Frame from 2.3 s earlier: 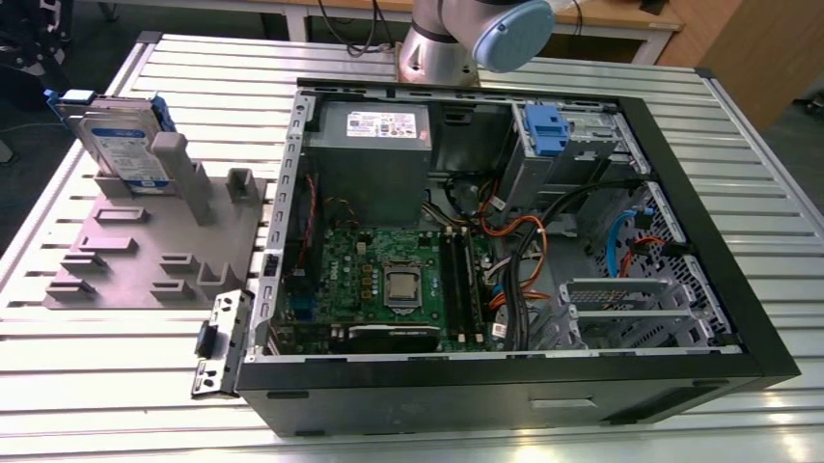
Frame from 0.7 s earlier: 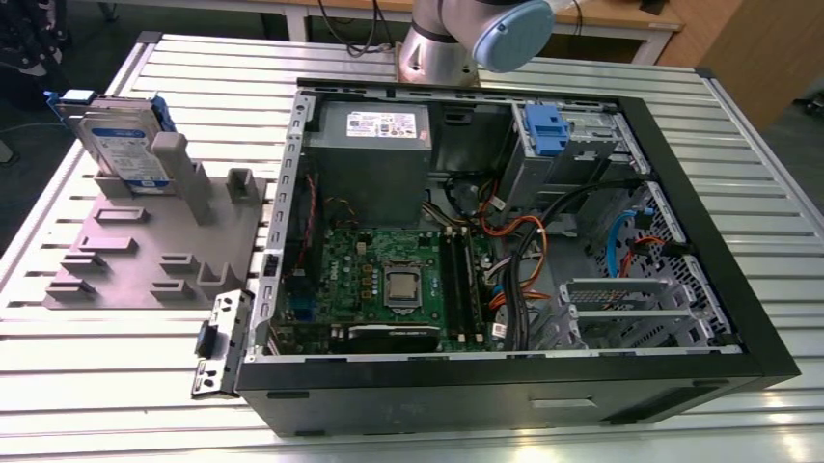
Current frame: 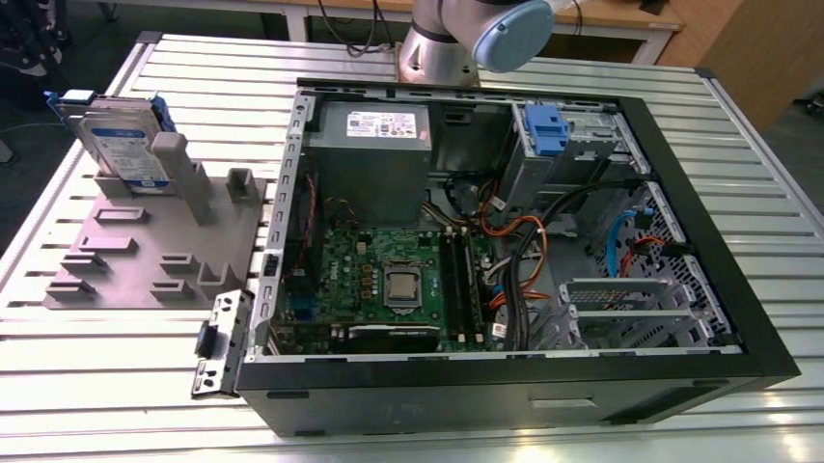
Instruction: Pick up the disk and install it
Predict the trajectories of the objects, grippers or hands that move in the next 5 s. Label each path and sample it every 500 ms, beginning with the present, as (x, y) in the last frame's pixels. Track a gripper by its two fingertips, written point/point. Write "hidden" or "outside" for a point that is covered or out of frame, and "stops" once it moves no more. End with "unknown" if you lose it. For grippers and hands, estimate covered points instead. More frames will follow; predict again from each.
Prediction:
gripper: (59, 88)/(59, 88) (61, 88)/(61, 89) (66, 85)/(66, 85) (72, 81)/(64, 89) (78, 74)/(56, 94) (82, 74)/(56, 98) (87, 81)/(62, 104) (87, 85)/(62, 109) (88, 89)/(64, 114) (91, 94)/(69, 118) (93, 97)/(71, 121)

